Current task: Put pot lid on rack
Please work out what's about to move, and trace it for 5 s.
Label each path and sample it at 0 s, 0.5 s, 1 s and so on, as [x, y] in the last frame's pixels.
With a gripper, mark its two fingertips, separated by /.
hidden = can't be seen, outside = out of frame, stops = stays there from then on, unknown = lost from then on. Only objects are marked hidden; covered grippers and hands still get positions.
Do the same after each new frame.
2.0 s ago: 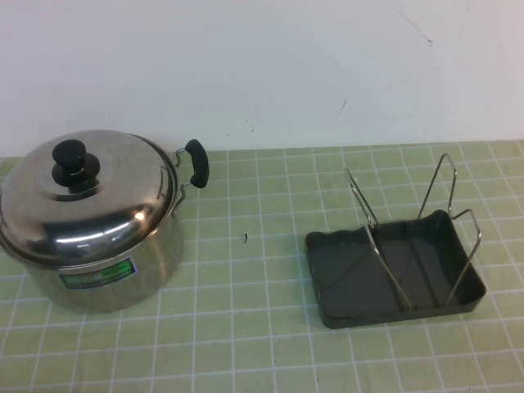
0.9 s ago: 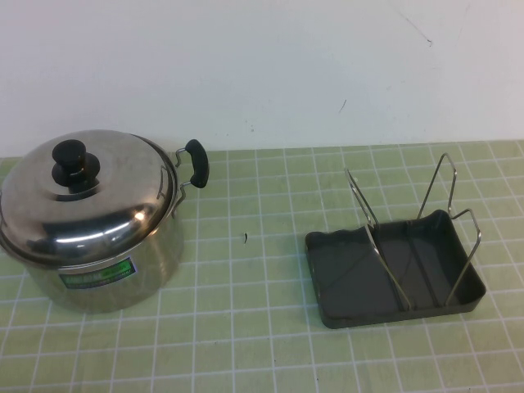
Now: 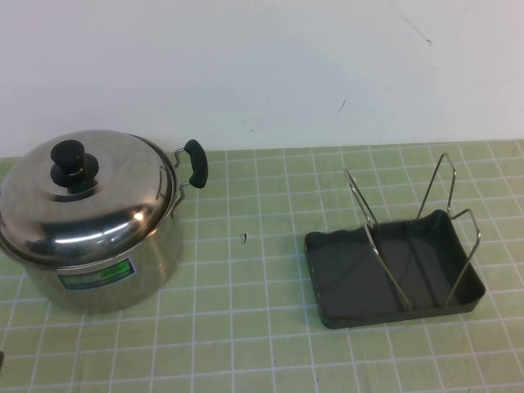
steel pot lid with black knob: [86, 197] [86, 197] [86, 197] [86, 197] [101, 206] [137, 226] [174, 247] [216, 266] [262, 282] [260, 275] [263, 268]
robot's left gripper: outside outside outside/[70, 125] [48, 140]/[105, 136] [63, 145]/[91, 141] [12, 69]/[37, 54] [119, 149]/[145, 155] [173, 150]/[196, 167] [229, 191]/[246, 215] [226, 185]/[244, 209] [225, 181]/[243, 206]
robot's right gripper: outside outside outside outside outside outside outside outside [470, 248]/[461, 255] [411, 213]/[407, 230] [317, 200]/[319, 211]

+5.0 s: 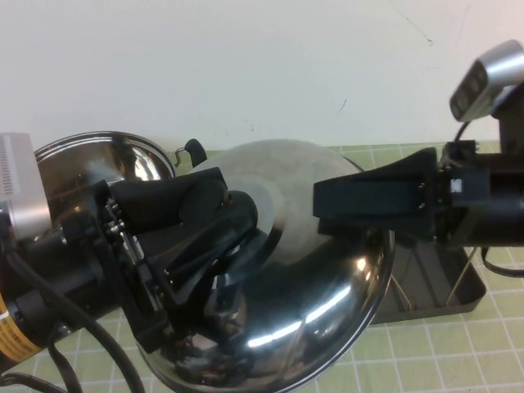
steel pot lid with black knob: [263, 268] [283, 221] [342, 155] [384, 149] [397, 182] [412, 202] [413, 210] stops
robot's left gripper: [225, 181]/[243, 206] [217, 175]/[236, 196] [154, 152]/[195, 176] [146, 189]/[148, 190] [155, 205]/[155, 205] [143, 214]/[144, 214] [73, 228]/[74, 228] outside [17, 345]/[18, 345] [64, 367]/[64, 367] [74, 374]/[74, 374]
robot's right gripper: [317, 200]/[319, 211] [295, 196]/[295, 197] [312, 174]/[315, 172] [376, 197]/[382, 190] [382, 228]/[389, 221] [413, 218]/[434, 195] outside outside outside outside outside

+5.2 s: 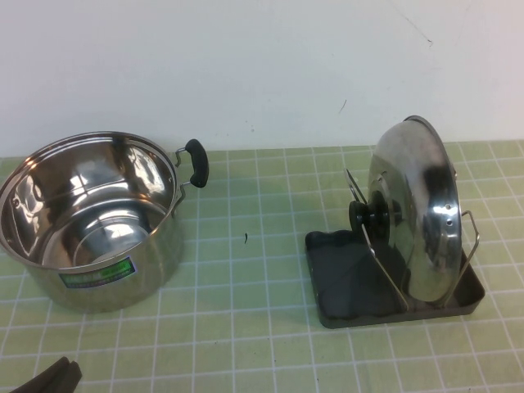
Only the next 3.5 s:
robot's left gripper: [74, 374]/[74, 374] [75, 374]/[75, 375] [85, 381]/[85, 381] [85, 381]/[85, 381] outside outside outside unknown

